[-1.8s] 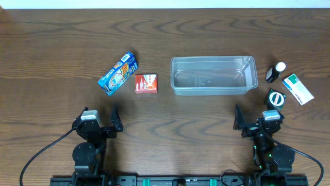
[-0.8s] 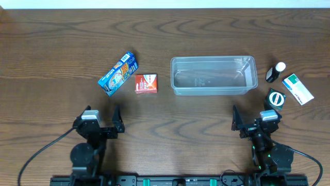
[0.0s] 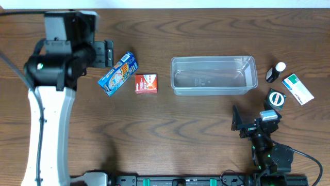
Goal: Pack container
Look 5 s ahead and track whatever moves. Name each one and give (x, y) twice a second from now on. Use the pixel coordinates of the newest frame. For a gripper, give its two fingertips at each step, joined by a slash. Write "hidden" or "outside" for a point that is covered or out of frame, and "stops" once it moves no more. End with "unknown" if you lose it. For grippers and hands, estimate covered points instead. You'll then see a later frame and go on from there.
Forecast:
blue printed box: (118, 73) (118, 73) (118, 73) (119, 75) (118, 49) (170, 53) (206, 65) (200, 77) (195, 81) stops
robot's left gripper: (86, 45)/(112, 49) (101, 59)/(120, 67) (106, 67)/(122, 74) (114, 73)/(118, 75) (112, 54)/(113, 54) (180, 47)/(180, 47) (196, 66)/(196, 66) (193, 76)/(193, 76) (189, 74)/(190, 83) (189, 79)/(189, 79) (191, 89)/(191, 89)

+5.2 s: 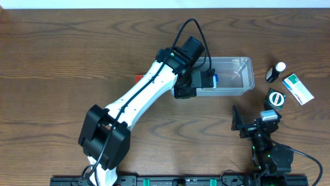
robot's left gripper: (191, 91)/(191, 91) (190, 86)/(190, 87) (187, 71)/(187, 71) (151, 55)/(152, 56) (115, 71)/(141, 73) (122, 76)/(146, 77) (104, 76)/(129, 72) (104, 76)/(128, 71) (105, 80)/(129, 74) (105, 82)/(129, 76) (105, 83)/(129, 77)
robot's right gripper: (235, 106)/(263, 101) (235, 106)/(263, 101) (235, 106)/(263, 101) (235, 106)/(263, 101) (235, 106)/(263, 101) (235, 106)/(263, 101) (235, 106)/(263, 101) (236, 106)/(263, 101) (261, 96)/(290, 102) (294, 79)/(324, 91) (302, 71)/outside

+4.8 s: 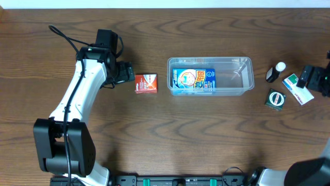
white and green flat box: (298, 89) (298, 89) (298, 89) (299, 89) (308, 81) (259, 59) (200, 47) (191, 68) (190, 74) stops
robot's right gripper: (301, 78)/outside (293, 80)/(319, 79) (292, 87)/(316, 82) (291, 91)/(303, 88) (300, 82)/(309, 81) (290, 21)/(301, 16) (193, 52)/(197, 44) (190, 73)/(192, 66) (187, 81)/(191, 62) (223, 61)/(244, 46) (276, 78)/(304, 87)

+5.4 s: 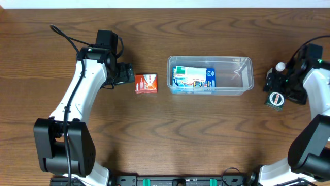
dark green box with round logo: (275, 99) (275, 99) (275, 99) (279, 96) (259, 70) (212, 63) (189, 67) (186, 68) (184, 70) stops
robot's right gripper: (265, 90)/(289, 99) (265, 97)/(286, 107) (269, 98)/(283, 104) (269, 101)/(281, 106) (267, 64)/(281, 68) (193, 65)/(206, 64) (185, 71)/(198, 69) (184, 70)/(196, 68) (180, 74)/(192, 72) (182, 67)/(195, 66) (181, 71)/(193, 70)

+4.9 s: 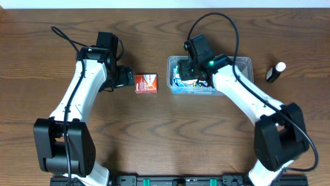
dark bottle with white cap: (275, 72) (275, 72) (275, 72) (275, 72) (275, 72) (275, 73) (276, 73) (275, 73) (275, 73) (269, 73) (255, 66)
robot's right gripper: (181, 71)/(194, 69) (172, 71)/(195, 69) (226, 50)/(255, 53) (280, 58)/(306, 68) (273, 64)/(290, 69) (277, 67)/(285, 69) (278, 67)/(285, 69) (276, 66)/(285, 68) (278, 67)/(283, 68) (277, 62)/(282, 63) (262, 44)/(268, 44)

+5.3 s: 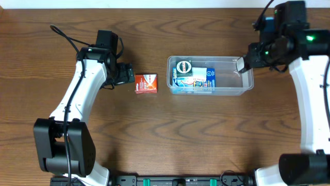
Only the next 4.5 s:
clear plastic container: (210, 75) (210, 75) (210, 75) (210, 75) (218, 75) stops
white and green flat box: (191, 73) (191, 73) (191, 73) (191, 73) (197, 73) stops
dark bottle with white cap: (246, 62) (244, 66) (242, 70) (241, 73) (248, 73) stops
robot's left gripper: (105, 83)/(129, 78) (105, 82)/(129, 78) (105, 82)/(129, 78) (105, 82)/(129, 78) (104, 82)/(128, 77) (116, 82)/(140, 78) (133, 82)/(155, 79) (135, 87)/(155, 85) (127, 82)/(145, 81) (180, 64)/(201, 67)
robot's right gripper: (249, 58)/(254, 57) (244, 66)/(249, 66) (244, 65)/(249, 65) (242, 68)/(247, 68) (234, 65)/(260, 64) (285, 46)/(317, 54) (312, 63)/outside (310, 63)/outside stops

